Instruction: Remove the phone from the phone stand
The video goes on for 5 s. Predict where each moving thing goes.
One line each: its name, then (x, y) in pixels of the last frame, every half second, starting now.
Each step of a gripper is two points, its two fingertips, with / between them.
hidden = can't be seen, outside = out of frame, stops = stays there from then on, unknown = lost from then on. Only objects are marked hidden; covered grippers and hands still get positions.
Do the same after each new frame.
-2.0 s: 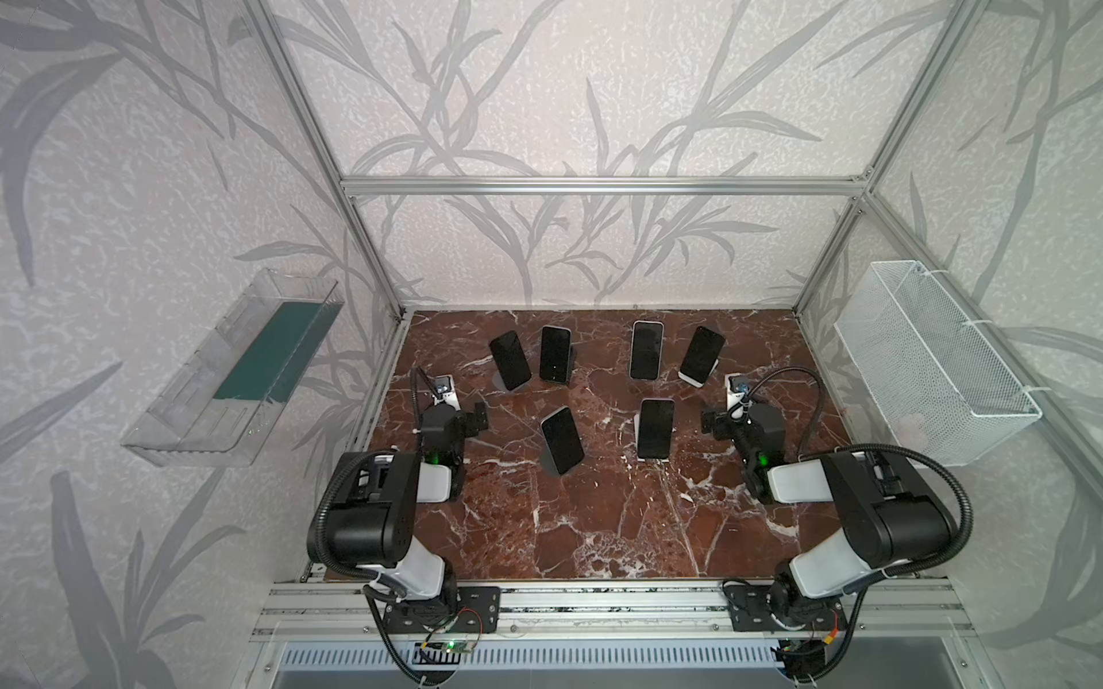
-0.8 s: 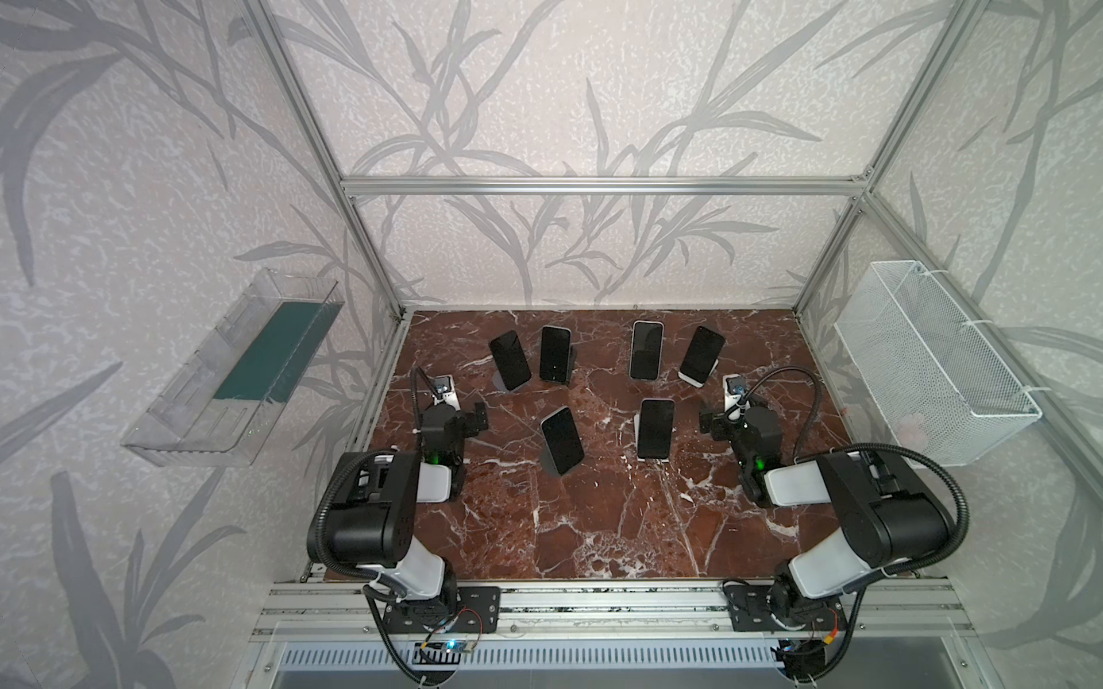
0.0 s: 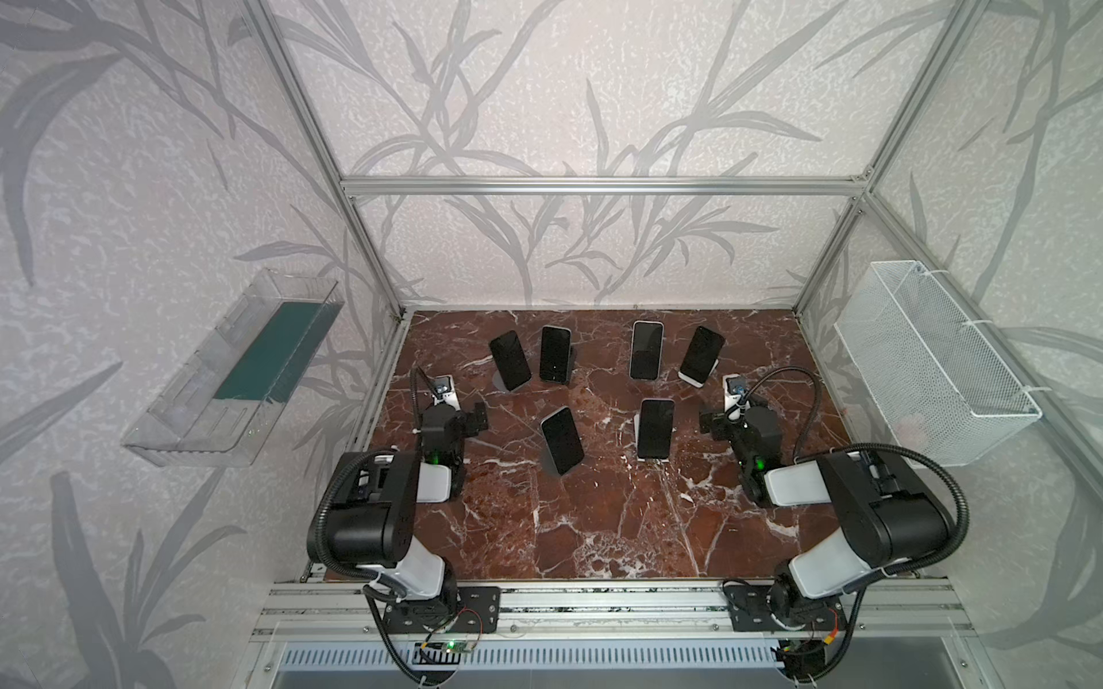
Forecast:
robot's left gripper: (437, 401)/(478, 396) (437, 401)/(478, 396) (422, 359)/(468, 354) (427, 303)/(468, 286) (462, 315)/(490, 292) (483, 338)/(500, 317) (513, 326)/(526, 309) (526, 326)/(540, 311) (512, 330)/(533, 314) (499, 331)/(519, 311) (504, 334)/(518, 314)
robot's right gripper: (703, 399)/(744, 393) (703, 399)/(744, 393) (710, 399)/(750, 395) (709, 400)/(749, 396) (736, 318)/(780, 327) (727, 349)/(759, 358) (685, 396)/(726, 397) (707, 413)/(750, 417) (697, 409)/(744, 407) (695, 393)/(744, 389) (670, 405)/(716, 405)

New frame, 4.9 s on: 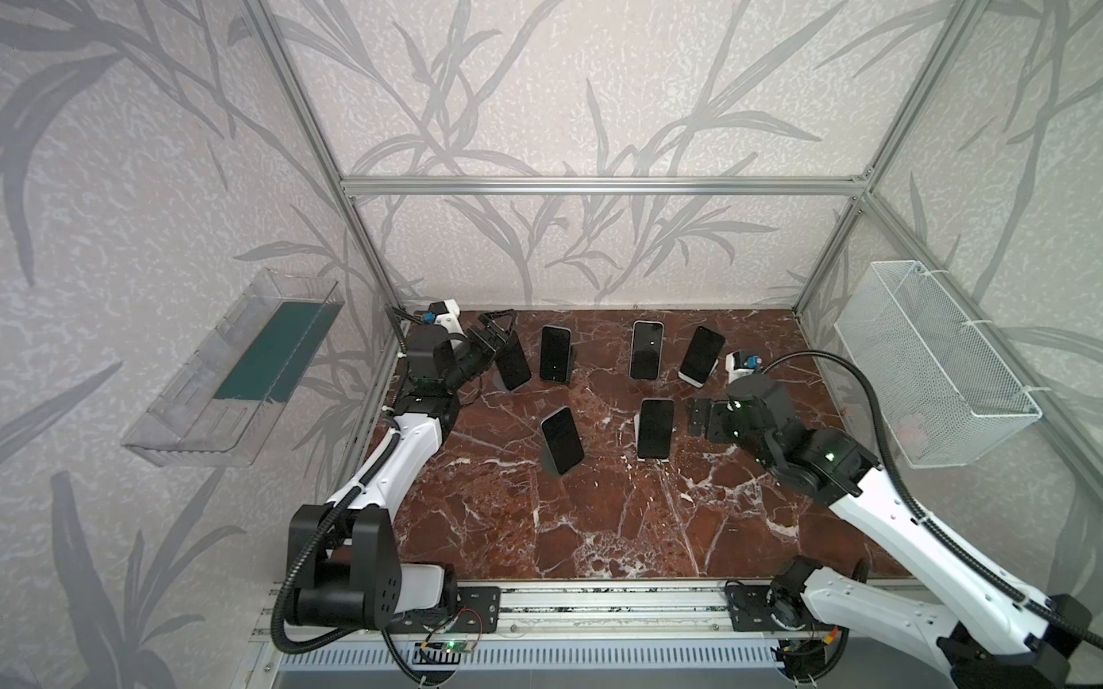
black phone: (655, 429) (655, 429) (655, 429) (655, 429) (655, 429) (655, 429) (657, 426) (685, 420) (719, 428) (734, 441) (726, 451)
robot's left gripper: (503, 334)/(516, 313) (518, 335)/(532, 316) (532, 340)/(547, 323) (534, 343)/(549, 325) (533, 342)/(547, 324) (532, 342)/(547, 323) (534, 340)/(547, 322) stops
robot's right gripper: (687, 401)/(735, 403) (642, 402)/(687, 402) (634, 394)/(678, 395) (640, 400)/(682, 402) (635, 406)/(674, 407) (638, 409)/(668, 410) (639, 406)/(670, 406) (662, 398)/(695, 393) (714, 414)/(747, 413) (713, 422)/(744, 419) (703, 430)/(732, 427)

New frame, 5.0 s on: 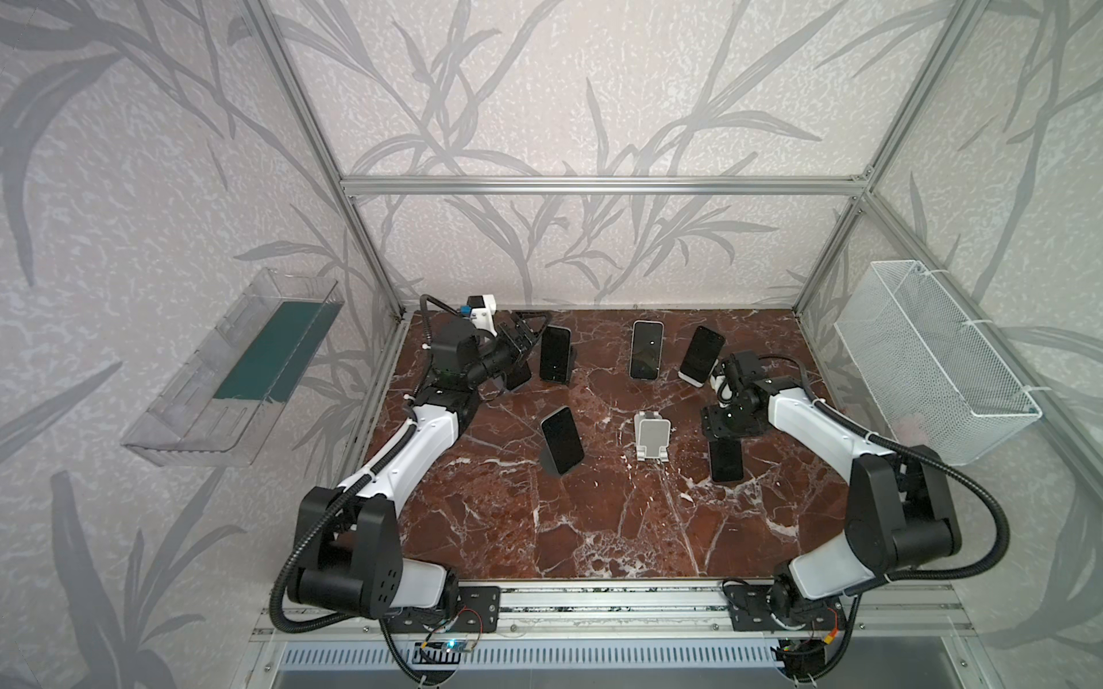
black phone: (726, 451) (715, 453) (706, 452) stops
robot's left gripper: (540, 335)/(551, 316) (540, 336)/(551, 318) (536, 337)/(548, 318) (526, 332)/(537, 312) (525, 331)/(536, 312) (526, 332)/(536, 312) (525, 334)/(537, 315) (509, 337)/(532, 318) (559, 366)/(605, 368) (637, 414)/(686, 419) (643, 422)/(689, 422)
robot's right gripper: (702, 430)/(732, 427) (694, 437)/(722, 436) (684, 431)/(711, 432) (682, 432)/(711, 431) (683, 415)/(715, 414) (654, 412)/(694, 405) (644, 437)/(685, 433) (679, 437)/(722, 436) (734, 434)/(777, 449) (731, 442)/(769, 461) (745, 441)/(782, 464)

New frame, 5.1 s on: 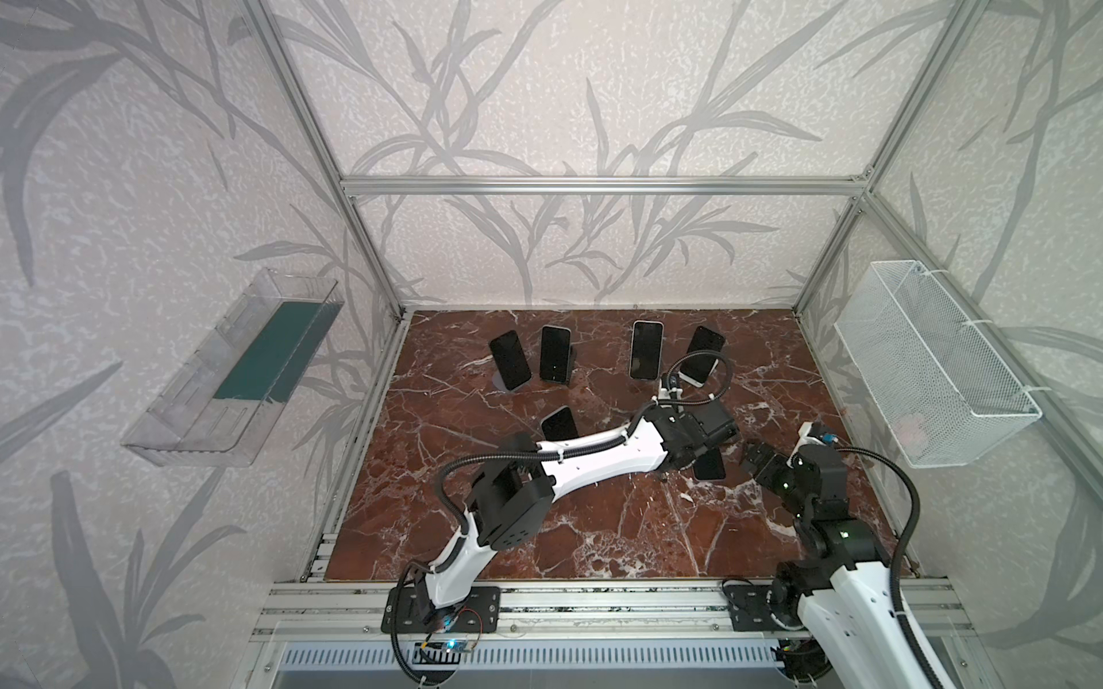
robot's left gripper: (643, 425)/(687, 426) (638, 431)/(680, 434) (640, 428)/(670, 430) (645, 425)/(671, 430) (639, 383)/(668, 391) (514, 339)/(545, 335) (446, 387)/(473, 374) (445, 393)/(469, 380) (439, 395)/(462, 384) (439, 397)/(469, 382) (435, 376)/(472, 355)
robot's right gripper: (746, 441)/(782, 464) (745, 447)/(780, 469) (745, 445)/(778, 469) (745, 447)/(777, 472) (743, 447)/(775, 472) (741, 446)/(772, 471) (739, 446)/(770, 469) (738, 445)/(769, 469) (735, 448)/(766, 470) stops

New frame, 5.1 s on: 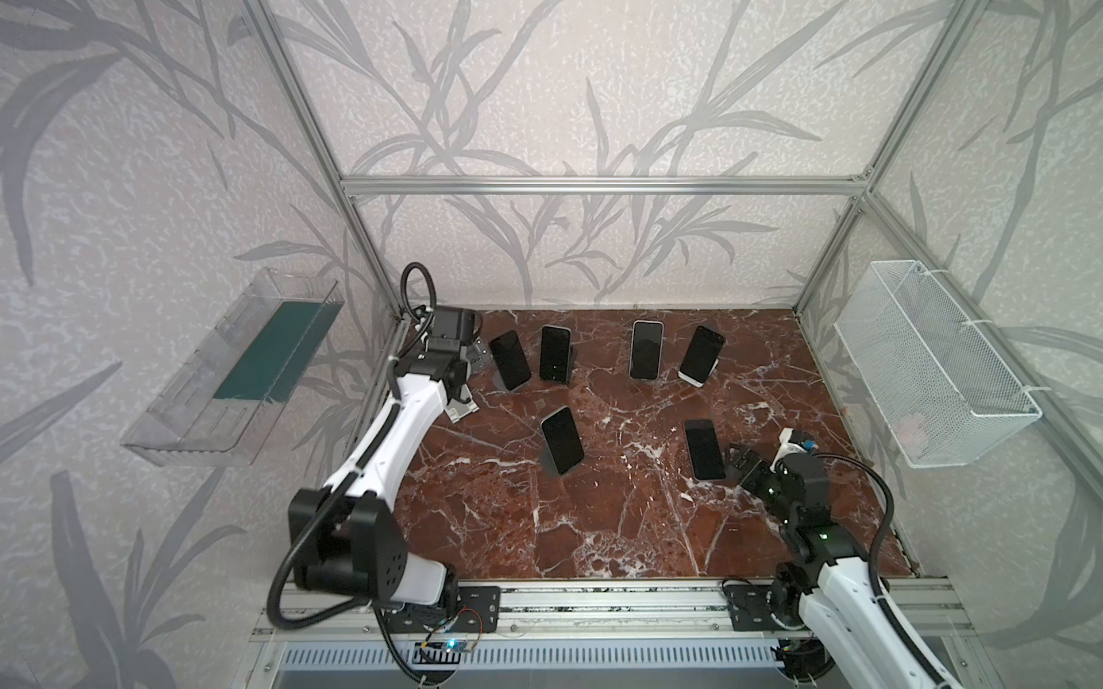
robot's left gripper: (433, 371)/(471, 348) (455, 341)/(493, 322) (489, 319)/(521, 311) (474, 343)/(499, 324) (476, 348)/(502, 329) (470, 353)/(495, 332) stops
robot's right gripper: (726, 446)/(756, 465) (713, 450)/(746, 464) (705, 448)/(740, 458) (688, 439)/(722, 441) (624, 435)/(661, 419) (566, 440)/(602, 415) (543, 430)/(579, 406) (538, 428)/(573, 406) stops

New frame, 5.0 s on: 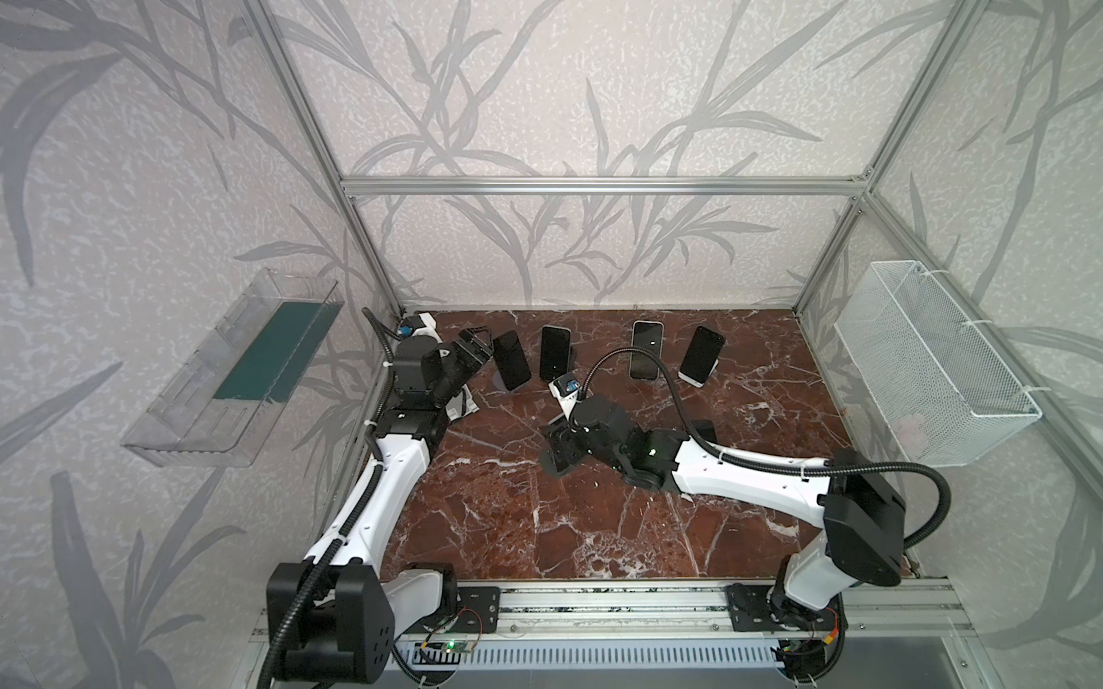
black phone: (565, 438) (586, 438) (645, 436) (674, 455) (665, 467) (655, 458) (664, 463) stops
robot's left gripper: (472, 346)/(490, 328) (477, 344)/(493, 326) (498, 347)/(515, 330) (517, 352)/(536, 338) stops
robot's right gripper: (541, 427)/(568, 409) (562, 425)/(591, 407) (625, 420)/(656, 409) (656, 434)/(687, 429) (644, 435)/(673, 431) (630, 427)/(659, 423) (644, 433)/(672, 431) (649, 431)/(677, 430) (646, 427)/(676, 426) (648, 428)/(679, 429) (657, 405)/(695, 406)

